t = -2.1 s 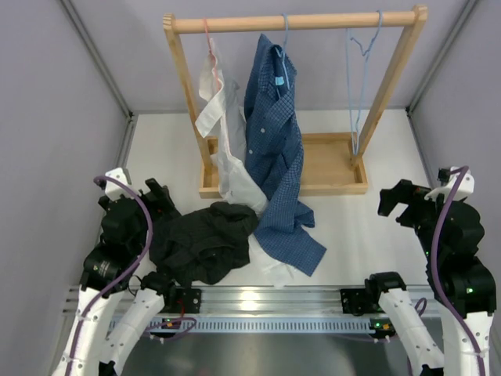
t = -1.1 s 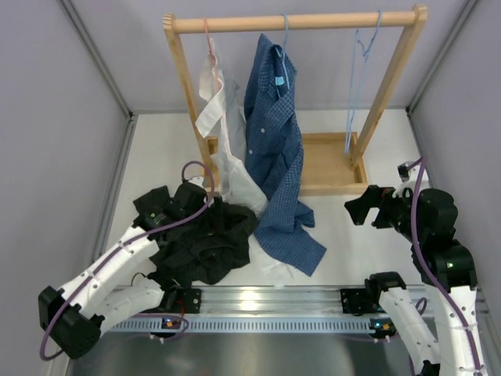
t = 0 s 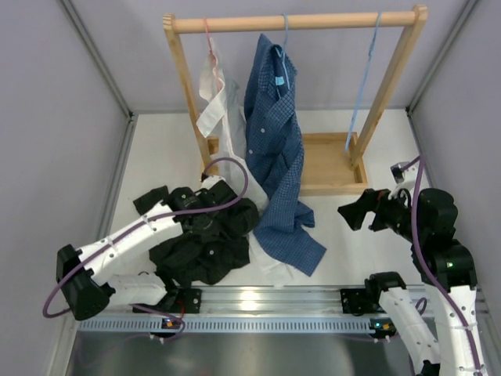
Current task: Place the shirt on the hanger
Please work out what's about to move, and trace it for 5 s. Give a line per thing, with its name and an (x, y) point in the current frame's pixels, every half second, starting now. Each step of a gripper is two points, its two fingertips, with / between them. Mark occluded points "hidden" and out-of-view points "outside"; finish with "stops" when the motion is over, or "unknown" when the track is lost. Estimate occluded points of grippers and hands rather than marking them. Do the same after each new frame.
dark pinstriped shirt: (200, 237) (204, 233) (204, 230) (209, 230) (242, 244) (252, 256) (252, 257) (252, 255) stops
robot's left gripper: (205, 229)/(205, 229) (213, 202)/(213, 202) (212, 194)/(212, 194) (200, 184)/(200, 184) (209, 161)/(210, 161) (222, 204)/(222, 204) (245, 217)/(245, 217) (247, 218)/(247, 218) (231, 195)/(250, 201) (228, 216)/(248, 219) (239, 227)/(250, 228)
robot's right gripper: (339, 208)/(364, 203) (294, 228)/(301, 207) (239, 231)/(256, 214) (237, 200)/(238, 199) (273, 176)/(274, 176) (277, 247)/(294, 234) (254, 237)/(269, 215) (262, 204)/(265, 199) (262, 193)/(262, 193) (260, 185)/(260, 185) (260, 186)/(260, 185)

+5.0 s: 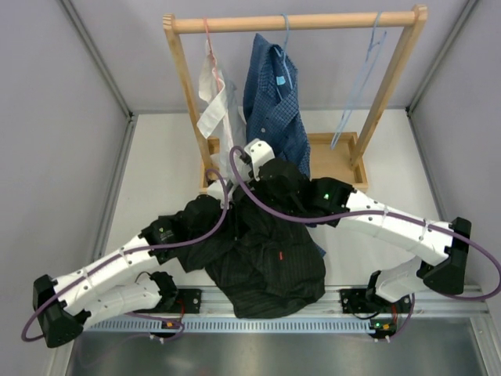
light blue wire hanger: (359, 84) (358, 83) (359, 84) (357, 83) (361, 85) (359, 86) (360, 85) (358, 81) (358, 72) (355, 99) (340, 163)
robot's left gripper: (241, 226)/(249, 227) (245, 222)/(245, 222) (233, 234)/(233, 234) (228, 234)/(228, 234) (226, 233)/(226, 233) (226, 233)/(226, 233) (225, 233)/(225, 233) (225, 232)/(225, 232) (225, 232)/(225, 232) (220, 231)/(220, 231) (217, 227)/(217, 227)
robot's right gripper: (260, 186)/(260, 185) (263, 190)/(266, 188) (301, 173)/(331, 165) (327, 108)/(357, 110) (353, 116)/(354, 116) (359, 117)/(360, 117) (361, 123)/(362, 123) (361, 120)/(362, 120) (366, 99)/(367, 99) (368, 126)/(369, 126) (387, 211)/(387, 210)

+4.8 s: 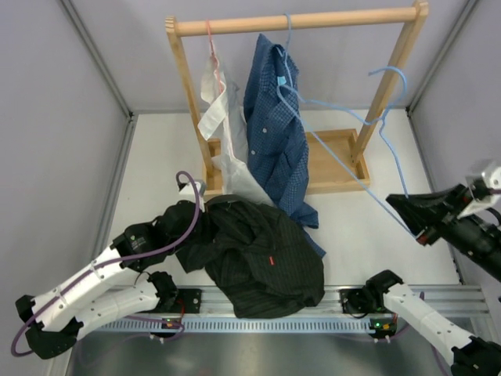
dark pinstriped shirt: (254, 256) (252, 255) (251, 255) (250, 254) (250, 254) (247, 252) (241, 246) (235, 243) (232, 241) (227, 236) (224, 232)
light blue wire hanger: (359, 145) (302, 202) (296, 214) (297, 215) (283, 219) (262, 222) (251, 214) (241, 212) (240, 202) (237, 201) (233, 200)
robot's left gripper: (218, 228)/(218, 228) (218, 220)/(218, 220) (223, 218)/(223, 218) (224, 217)/(224, 217) (235, 224)/(235, 224) (237, 218)/(237, 218) (211, 206)/(211, 206) (223, 214)/(223, 214) (235, 211)/(235, 211) (232, 194)/(232, 194) (226, 185)/(226, 185)
robot's right gripper: (387, 194)/(387, 193) (343, 232)/(343, 232) (336, 241)/(337, 240) (341, 245)/(341, 244) (319, 234)/(319, 234) (290, 247)/(290, 246) (288, 234)/(288, 234) (281, 229)/(281, 229) (269, 212)/(270, 212) (256, 224)/(256, 223) (250, 223)/(250, 223)

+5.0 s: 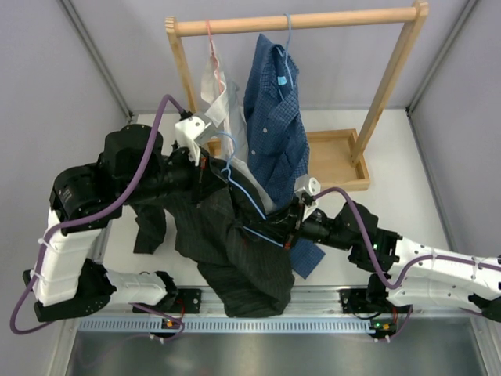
dark pinstriped shirt: (224, 232) (224, 229) (229, 231) (230, 237) (225, 256) (223, 252) (221, 247) (213, 246) (215, 246) stops
light blue wire hanger: (233, 201) (236, 197) (247, 199) (255, 214) (251, 239) (243, 230) (231, 217) (207, 205) stops
robot's left gripper: (225, 183)/(225, 183) (236, 189)/(249, 211) (190, 145)/(217, 178) (253, 175)/(257, 196) (255, 202)/(251, 230) (256, 221)/(255, 222) (244, 207)/(245, 208) (215, 187)/(216, 188) (215, 185)/(215, 186) (214, 181)/(215, 182) (218, 184)/(219, 185)
robot's right gripper: (250, 223)/(250, 223) (251, 217)/(251, 216) (260, 220)/(260, 220) (275, 237)/(275, 236) (276, 256)/(276, 255) (276, 253)/(276, 252) (312, 233)/(320, 212) (290, 229)/(295, 223) (268, 228)/(271, 223) (269, 229)/(272, 225) (262, 221)/(265, 218)

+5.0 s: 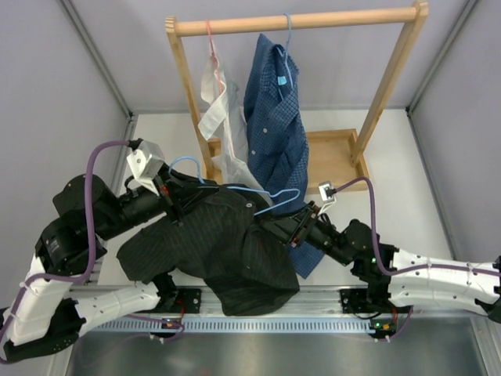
dark pinstriped shirt: (218, 246) (216, 250) (221, 246) (225, 245) (232, 255) (236, 265) (239, 268) (242, 263) (255, 251) (262, 247) (275, 238)
light blue wire hanger: (209, 204) (203, 211) (205, 209) (213, 206) (236, 226) (251, 249) (253, 255) (266, 248) (293, 238) (309, 235) (324, 210)
robot's left gripper: (218, 184)/(219, 185) (209, 193)/(210, 194) (205, 194)/(206, 195) (204, 178)/(205, 178) (240, 210)/(241, 211) (272, 239)/(272, 240) (269, 247)/(269, 248) (251, 199)/(259, 233) (172, 190)/(197, 210) (208, 194)/(208, 194) (185, 182)/(185, 182)
robot's right gripper: (261, 220)/(265, 217) (280, 205)/(281, 205) (291, 187)/(291, 187) (241, 233)/(241, 232) (317, 237)/(321, 217) (267, 233)/(273, 216) (252, 223)/(253, 222) (265, 214)/(265, 213) (307, 198)/(308, 197) (325, 197)/(325, 196) (347, 174)/(347, 174)

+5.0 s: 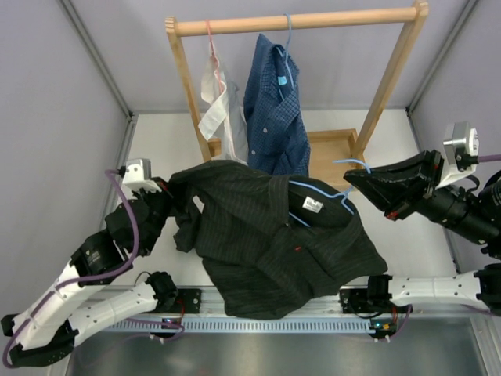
dark pinstriped shirt: (276, 237) (302, 225) (316, 257) (308, 272) (304, 270) (299, 272) (293, 273) (295, 271) (317, 255) (379, 219) (380, 213)
light blue wire hanger: (326, 208) (346, 183) (349, 218) (331, 243) (325, 238) (316, 245) (307, 253) (311, 251) (362, 216) (488, 166) (441, 154)
robot's left gripper: (186, 181)/(186, 181) (114, 155)/(144, 147) (180, 153)/(210, 169) (281, 204)/(279, 237) (295, 225)/(291, 238) (284, 238)/(284, 239) (278, 243)/(278, 243) (278, 241)/(278, 242) (266, 187)/(270, 225) (161, 164)/(184, 195) (158, 163)/(192, 173)
robot's right gripper: (345, 173)/(346, 172) (394, 120)/(395, 119) (334, 177)/(335, 177) (316, 208)/(316, 207) (313, 201)/(314, 201) (317, 220)/(324, 194) (339, 266)/(337, 241) (325, 262)/(325, 260) (362, 232)/(362, 231) outside (418, 178)/(419, 177)

